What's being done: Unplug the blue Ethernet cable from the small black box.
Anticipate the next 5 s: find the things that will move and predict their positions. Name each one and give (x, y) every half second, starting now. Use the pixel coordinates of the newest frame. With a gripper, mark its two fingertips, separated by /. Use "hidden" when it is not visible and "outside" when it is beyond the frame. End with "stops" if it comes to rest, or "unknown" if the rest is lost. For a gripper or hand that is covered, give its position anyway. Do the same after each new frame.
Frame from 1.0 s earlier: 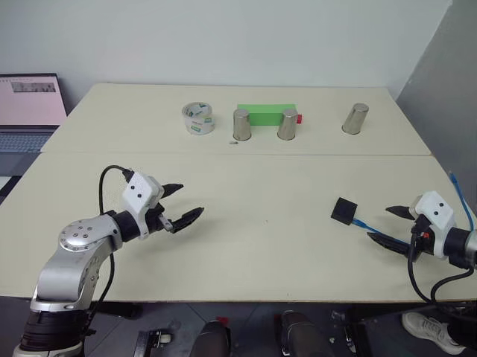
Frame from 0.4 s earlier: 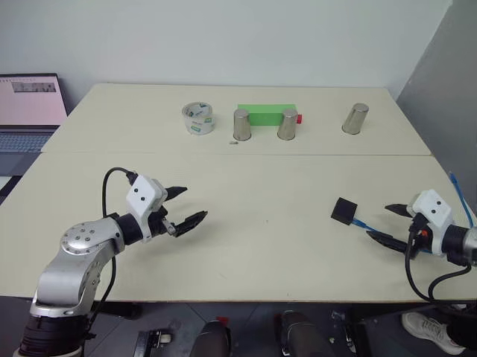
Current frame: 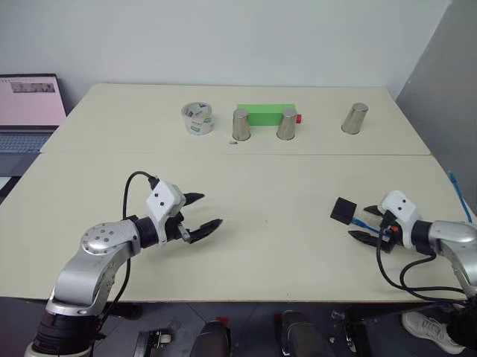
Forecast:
small black box: (344, 211) (344, 211) (301, 184) (264, 195) (251, 194) (251, 195) (245, 198) (244, 208) (244, 211) (245, 213) (247, 216)
blue Ethernet cable: (432, 230) (432, 230) (386, 202) (359, 194) (342, 195) (341, 194) (337, 199) (335, 208) (335, 211) (335, 212) (336, 215)
left gripper: (205, 196)/(223, 220) (208, 197)/(226, 222) (228, 192)/(241, 206) (244, 200)/(253, 213) (253, 198)/(261, 210) (259, 199)/(264, 205) (253, 202)/(255, 207) (252, 211)/(252, 220) (252, 213)/(252, 222) (253, 214)/(253, 224) (255, 218)/(254, 227)
right gripper: (363, 209)/(347, 231) (353, 216)/(348, 227) (310, 188)/(310, 193) (277, 196)/(278, 202) (264, 194)/(265, 201) (264, 195)/(266, 202) (270, 197)/(273, 221) (265, 200)/(263, 223) (259, 206)/(256, 227) (258, 212)/(254, 230) (260, 218)/(257, 230)

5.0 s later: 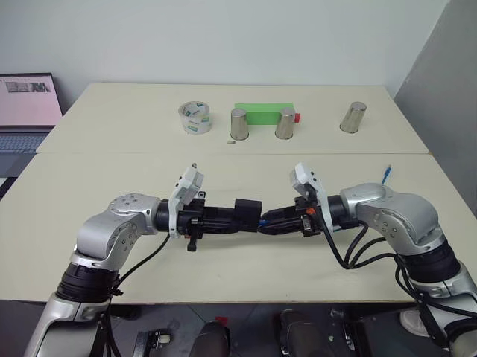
small black box: (247, 216) (248, 215) (248, 215) (248, 217) (250, 222) (251, 224) (251, 224) (236, 223) (225, 205) (185, 172) (165, 172)
blue Ethernet cable: (336, 215) (335, 215) (336, 215) (336, 218) (336, 220) (336, 220) (336, 220) (346, 221) (355, 204) stops
left gripper: (255, 218)/(254, 227) (256, 217)/(255, 226) (256, 217)/(255, 226) (256, 220)/(255, 229) (257, 225)/(256, 234) (259, 227)/(257, 236) (259, 227)/(257, 236) (243, 225)/(241, 234) (231, 206)/(232, 213) (184, 171)/(192, 174) (162, 168)/(175, 172)
right gripper: (260, 218)/(257, 230) (261, 216)/(257, 235) (262, 218)/(262, 233) (265, 222)/(263, 230) (265, 224)/(263, 236) (265, 223)/(262, 237) (265, 227)/(262, 236) (282, 227)/(281, 233) (289, 183)/(287, 188) (276, 172)/(269, 194) (263, 177)/(255, 203)

